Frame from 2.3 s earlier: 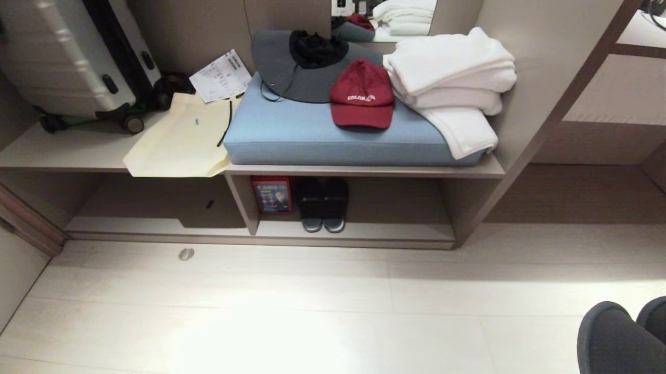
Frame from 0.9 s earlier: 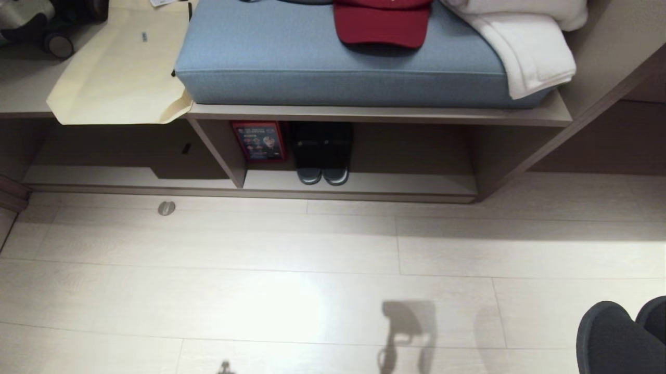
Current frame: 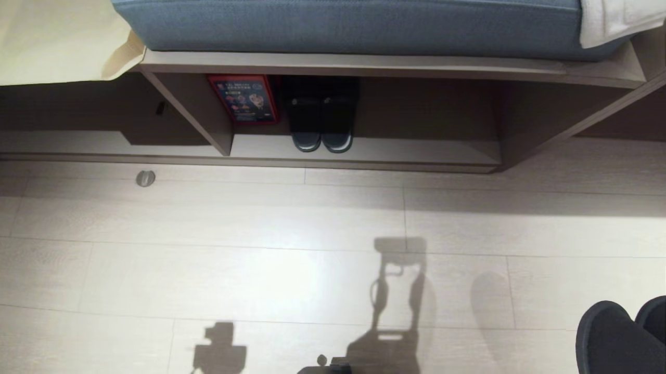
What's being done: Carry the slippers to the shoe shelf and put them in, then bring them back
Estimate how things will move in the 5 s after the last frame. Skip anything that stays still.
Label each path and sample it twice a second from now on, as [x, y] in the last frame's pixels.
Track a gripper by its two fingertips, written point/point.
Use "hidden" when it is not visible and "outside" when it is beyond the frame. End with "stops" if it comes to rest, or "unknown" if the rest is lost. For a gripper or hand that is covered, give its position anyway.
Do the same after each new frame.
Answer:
pair of dark grey slippers: [626, 343] [626, 343] [626, 343] [626, 343] [625, 343] [629, 334] [630, 287] [612, 177] [594, 95] [577, 51] [561, 25]
robot's right gripper: outside outside outside outside outside outside outside [633, 152]/[636, 151] [606, 46]/[609, 45] outside outside

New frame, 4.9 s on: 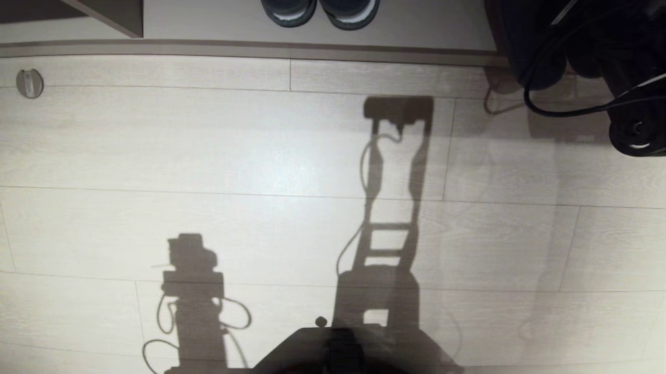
pair of dark grey slippers: [562, 26] [560, 24] [557, 25] [555, 25] [553, 25] [551, 25] [544, 26] [534, 29] [531, 29] [544, 29] [557, 29]
robot's right gripper: outside outside outside outside outside [527, 3]/outside [498, 3]/outside outside outside outside outside

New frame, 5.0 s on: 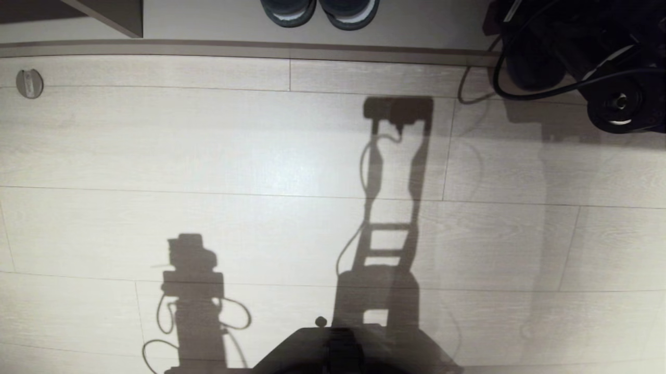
pair of dark grey slippers: [557, 29] [563, 31] [569, 33] stops
robot's right gripper: outside outside outside [561, 15]/[563, 14] outside outside outside outside outside outside [621, 133]/[629, 132]

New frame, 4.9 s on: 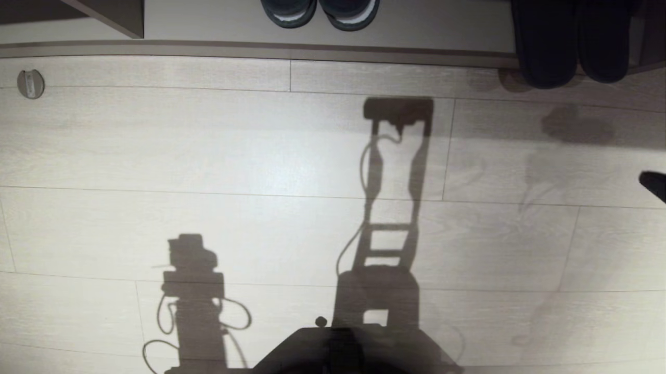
pair of dark grey slippers: [572, 33] [572, 33] [572, 33] [572, 33] [572, 33] [571, 33] [576, 36] [600, 49] [634, 76] [657, 168] [627, 334]
robot's right gripper: [647, 176]/[649, 176] [593, 46]/[639, 37] [567, 7]/outside outside outside outside outside [592, 12]/[594, 12] outside outside outside

